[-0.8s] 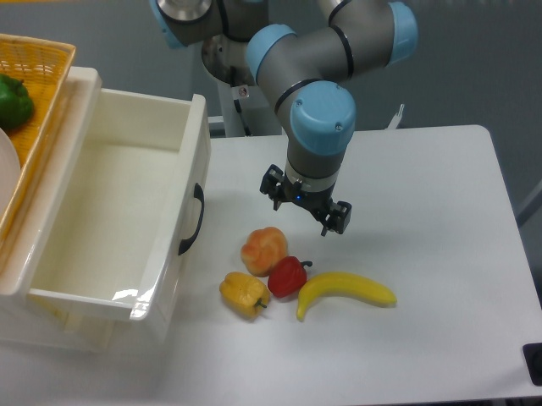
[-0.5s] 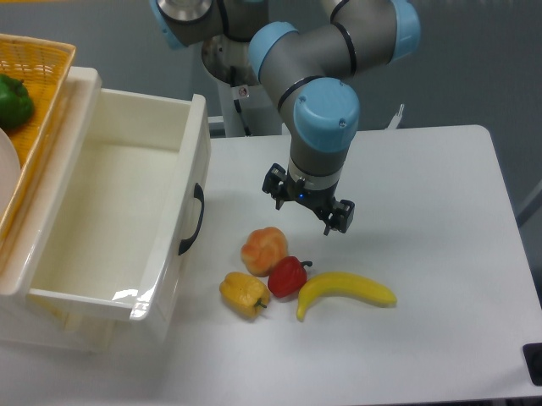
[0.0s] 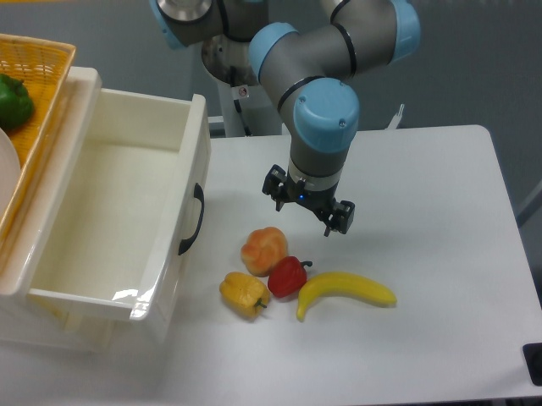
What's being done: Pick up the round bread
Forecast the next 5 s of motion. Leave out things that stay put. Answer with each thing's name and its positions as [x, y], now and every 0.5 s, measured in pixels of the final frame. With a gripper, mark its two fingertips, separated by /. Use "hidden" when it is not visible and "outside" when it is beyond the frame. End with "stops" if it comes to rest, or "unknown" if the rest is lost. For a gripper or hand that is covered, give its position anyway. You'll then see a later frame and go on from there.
gripper: [325, 231]/[281, 208] [324, 240]/[280, 219] [308, 247]/[266, 228] [299, 237]/[258, 221] [296, 236]/[255, 223] [297, 238]/[257, 225] [296, 242]/[255, 231] [298, 246]/[257, 237] [294, 245]/[255, 236] [289, 246]/[256, 238] [276, 244]/[272, 243]

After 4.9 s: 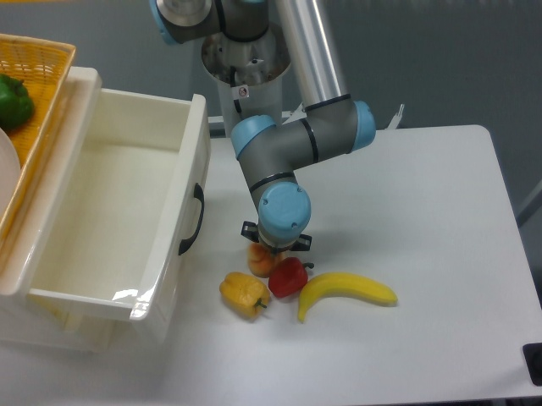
round bread roll: [267, 256] [271, 251] [275, 246] [279, 240] [278, 234] [266, 229] [248, 216] [213, 199] [174, 189] [162, 189] [149, 189]
gripper: [278, 245]/[269, 243] [278, 243]/[276, 242] [285, 233]/[283, 232] [289, 229]/[287, 228] [290, 223]/[288, 222] [275, 218]/[272, 217] [255, 211]/[252, 210] [232, 182]/[227, 181] [178, 178]/[173, 177] [161, 179]/[154, 176] [162, 179]/[155, 177]

